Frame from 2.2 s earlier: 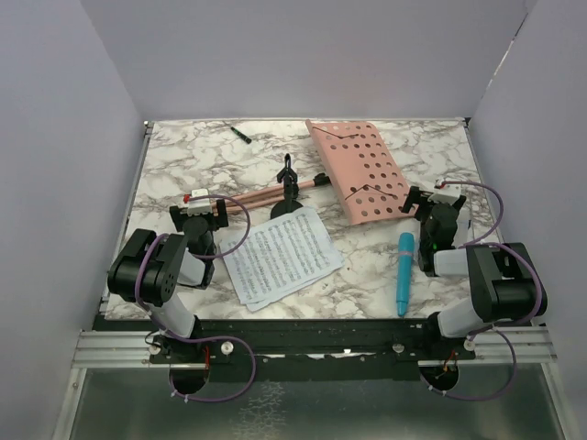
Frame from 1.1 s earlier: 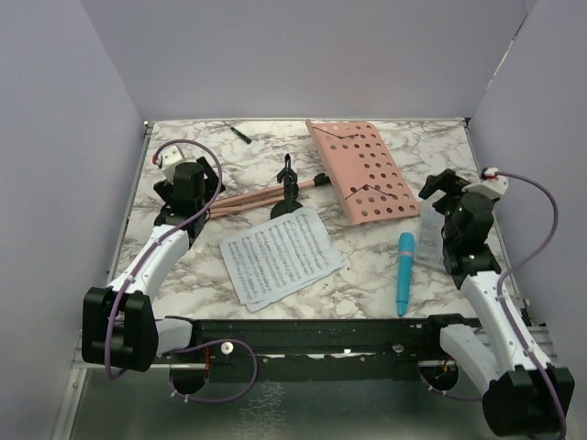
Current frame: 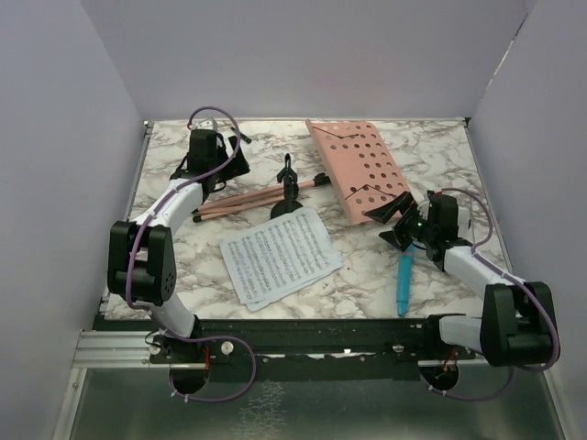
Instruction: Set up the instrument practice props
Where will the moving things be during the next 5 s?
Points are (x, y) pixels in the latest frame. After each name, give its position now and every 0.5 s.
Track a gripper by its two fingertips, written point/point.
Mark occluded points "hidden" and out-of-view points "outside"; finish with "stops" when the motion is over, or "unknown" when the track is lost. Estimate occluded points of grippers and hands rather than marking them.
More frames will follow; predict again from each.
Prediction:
pink perforated music stand: (338, 177) (338, 177) (335, 174) (334, 172) (334, 172) (334, 172) (334, 171) (335, 168) (336, 168) (337, 166) (336, 146)
blue toy microphone: (405, 273) (392, 267) stops
robot's left gripper: (219, 174)/(246, 165) (224, 167)/(252, 164) (236, 167)/(261, 179) (241, 183)/(262, 197) (246, 200)/(263, 214) (247, 203)/(257, 211) (248, 204)/(258, 212) (249, 203)/(259, 211) stops
robot's right gripper: (368, 213)/(379, 233) (361, 213)/(365, 233) (361, 197)/(364, 212) (361, 188)/(365, 202) (363, 187)/(367, 202) (365, 191)/(366, 201) (366, 190)/(366, 198) (373, 171)/(372, 180) (374, 174)/(374, 177) (375, 171)/(375, 171) (372, 150)/(372, 150)

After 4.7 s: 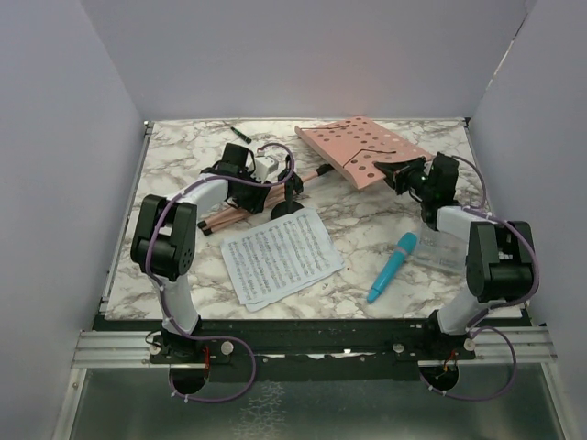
pink perforated music stand: (337, 165) (336, 134) (312, 93) (291, 86) (282, 82) (280, 78) (297, 72) (310, 69) (304, 72) (278, 77) (251, 82)
robot's left gripper: (251, 202)/(261, 209) (247, 197)/(258, 203) (236, 188)/(249, 192) (234, 182)/(247, 186) (234, 163)/(247, 168) (247, 162)/(258, 167) (268, 144)/(279, 149) (286, 139)/(296, 144) (282, 150)/(292, 155) (266, 158)/(277, 163) (261, 160)/(271, 165)
robot's right gripper: (375, 165)/(375, 165) (367, 138)/(367, 138) (342, 109)/(342, 110) (329, 109)/(329, 109) (325, 115)/(325, 114) (323, 118)/(323, 117) (331, 105)/(332, 105) (344, 100)/(345, 100) (338, 107)/(338, 106) (324, 118)/(331, 111) (319, 129)/(335, 109)

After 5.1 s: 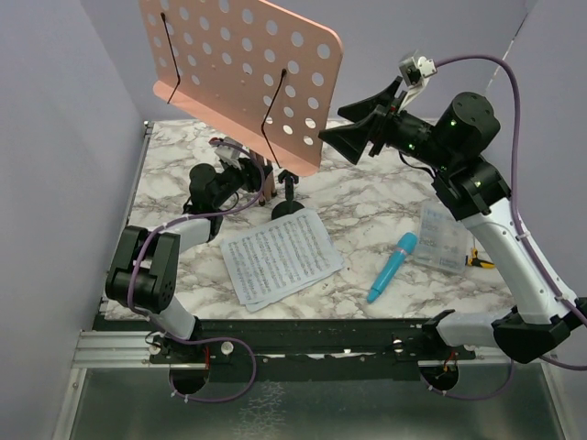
pink perforated music stand: (246, 82) (246, 82) (246, 83) (247, 85) (252, 89) stops
black microphone stand: (288, 193) (288, 193) (288, 193) (288, 193) (288, 193) (288, 193) (296, 192) (336, 182) (375, 173) (390, 179) (400, 185)
robot's right gripper: (320, 132)/(337, 110) (330, 136)/(352, 114) (349, 137)/(379, 129) (322, 157)/(345, 160) (290, 163)/(301, 172) (283, 166)/(289, 173) (285, 166)/(288, 170) (320, 148)/(324, 152) (374, 142)/(378, 147) (392, 154)/(396, 159) (400, 147)/(412, 160)

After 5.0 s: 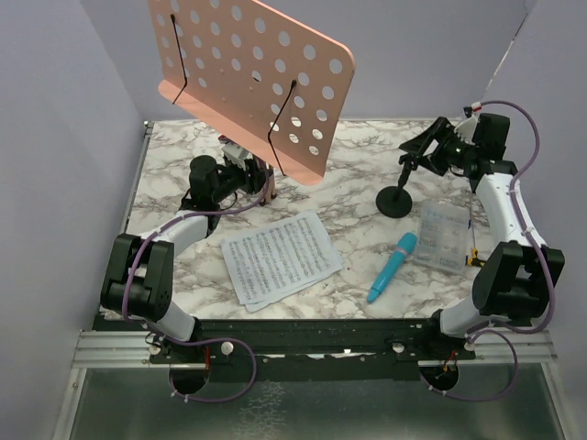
robot's right gripper: (400, 146)/(414, 160) (410, 127)/(431, 136) (354, 138)/(368, 135) (306, 158)/(316, 149) (312, 163)/(326, 151) (309, 173)/(323, 160) (318, 185)/(330, 164) (312, 193)/(322, 166) (311, 190)/(323, 165) (306, 173)/(319, 151) (298, 148)/(312, 135)

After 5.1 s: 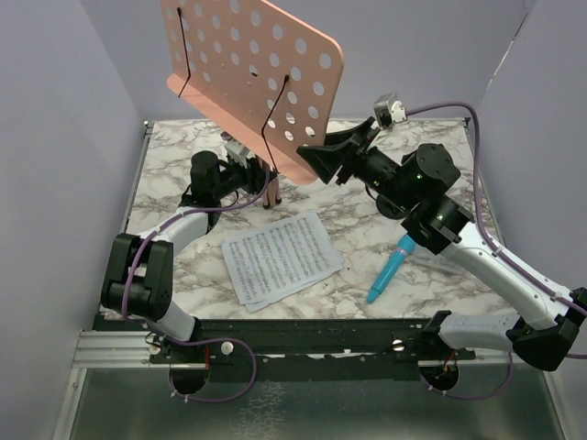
pink perforated music stand: (254, 87) (261, 85) (269, 82) (270, 82) (270, 83) (267, 84) (265, 86) (266, 84) (268, 86) (271, 90) (274, 93)
robot's left gripper: (268, 167)/(276, 172) (268, 167)/(276, 172) (269, 167)/(279, 174) (263, 141)/(282, 159) (263, 133)/(279, 150) (265, 121)/(277, 132) (272, 121)/(275, 124) (272, 121)/(275, 123) (272, 122)/(275, 125) (276, 126)/(279, 129) (275, 126)/(278, 130)
robot's right gripper: (299, 146)/(310, 136) (294, 135)/(306, 126) (300, 133)/(300, 133) (302, 135)/(303, 135) (303, 137)/(303, 137) (302, 139)/(303, 139) (301, 140)/(302, 139) (309, 163)/(335, 136) (316, 207)/(342, 184) (295, 228)/(317, 205) (288, 198)/(302, 182)

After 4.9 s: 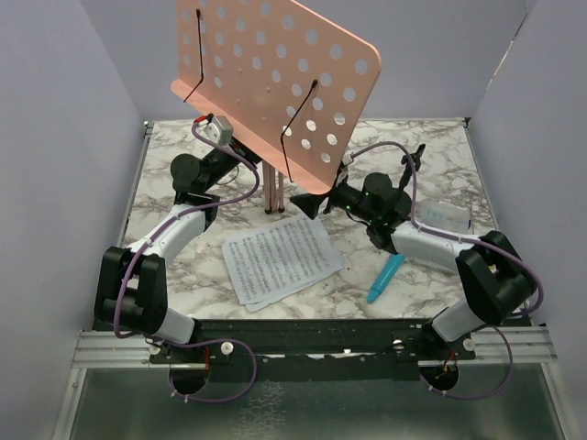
pink perforated music stand: (274, 93) (271, 91) (268, 90) (269, 87) (272, 82) (275, 79) (277, 77) (275, 76) (276, 74) (286, 72) (296, 73)
sheet music pages: (282, 260) (282, 260) (282, 260) (282, 260) (282, 260) (282, 261) (284, 264) (285, 270) stops
robot's left gripper: (275, 126)/(278, 130) (274, 126)/(276, 129) (271, 126)/(274, 129) (271, 125)/(274, 128) (272, 119)/(275, 122) (274, 116)/(277, 119) (274, 113)/(277, 116) (272, 106)/(275, 108) (273, 100)/(276, 102) (284, 98)/(287, 101) (290, 97)/(292, 100)
robot's right gripper: (290, 199)/(305, 183) (275, 192)/(285, 175) (273, 176)/(280, 164) (273, 172)/(274, 169) (275, 168)/(277, 165) (279, 167)/(281, 165) (283, 166)/(285, 163) (290, 164)/(293, 162) (297, 160)/(300, 158) (306, 161)/(308, 159) (309, 160)/(312, 159)

